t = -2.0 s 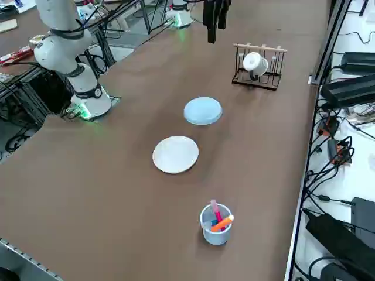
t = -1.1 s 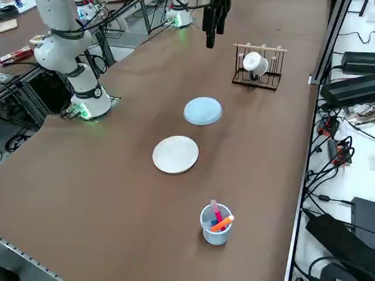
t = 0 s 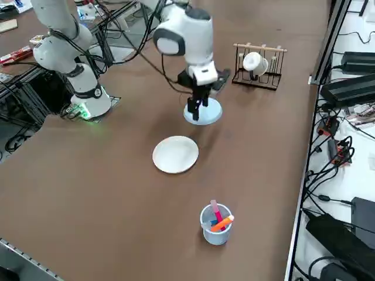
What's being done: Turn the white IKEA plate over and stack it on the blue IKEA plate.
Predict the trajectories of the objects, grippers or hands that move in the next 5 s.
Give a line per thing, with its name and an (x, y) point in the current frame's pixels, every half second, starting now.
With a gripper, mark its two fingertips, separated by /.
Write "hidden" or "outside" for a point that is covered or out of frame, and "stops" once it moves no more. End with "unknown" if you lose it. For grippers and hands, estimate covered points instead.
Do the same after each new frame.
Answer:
white plate: (175, 155) (175, 155) (175, 155) (175, 154) (176, 154) (176, 154) (177, 152) (179, 148) (186, 123) (193, 97) (199, 83)
gripper: (196, 120)/(205, 106) (185, 139)/(194, 125) (185, 141)/(192, 130) (184, 143)/(190, 133) (184, 143)/(188, 135) (184, 141)/(186, 138) (184, 138)/(185, 137) (186, 130)/(186, 129) (191, 109)/(192, 108) (195, 78)/(196, 77) (200, 55)/(200, 54)

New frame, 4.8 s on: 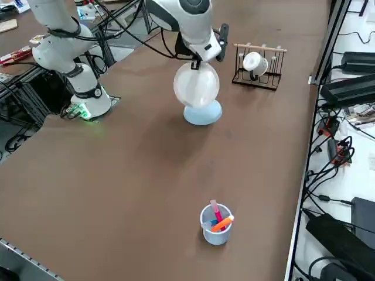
white plate: (196, 84) (202, 81) (208, 78) (212, 77) (209, 82) (207, 87) (208, 95) (210, 102) (212, 110) stops
gripper: (198, 64)/(198, 63) (200, 50)/(200, 49) (199, 54)/(198, 53) (199, 65)/(198, 64) (196, 71)/(196, 71) (193, 79)/(193, 78) (195, 89)/(194, 88) (199, 104)/(193, 94) (198, 120)/(186, 103) (201, 124)/(190, 104) (207, 107)/(203, 83)

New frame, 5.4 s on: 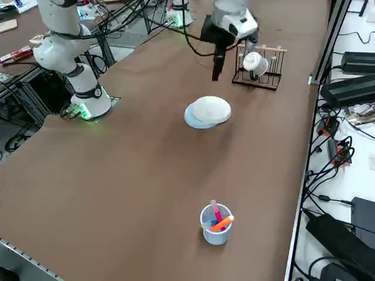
white plate: (212, 110) (212, 110) (212, 110) (210, 112) (208, 113) (206, 115) stops
gripper: (214, 81)/(216, 64) (211, 97)/(220, 86) (204, 108)/(215, 99) (197, 115)/(209, 107) (193, 119)/(206, 111) (189, 127)/(201, 118) (188, 128)/(201, 120) (190, 125)/(202, 116) (191, 122)/(204, 113) (199, 96)/(212, 86) (202, 62)/(213, 50)

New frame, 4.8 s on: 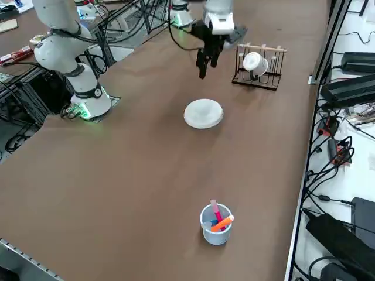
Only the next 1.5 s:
gripper: (202, 77)/(214, 66) (196, 50)/(206, 36) (186, 30)/(196, 17) (184, 27)/(195, 14)

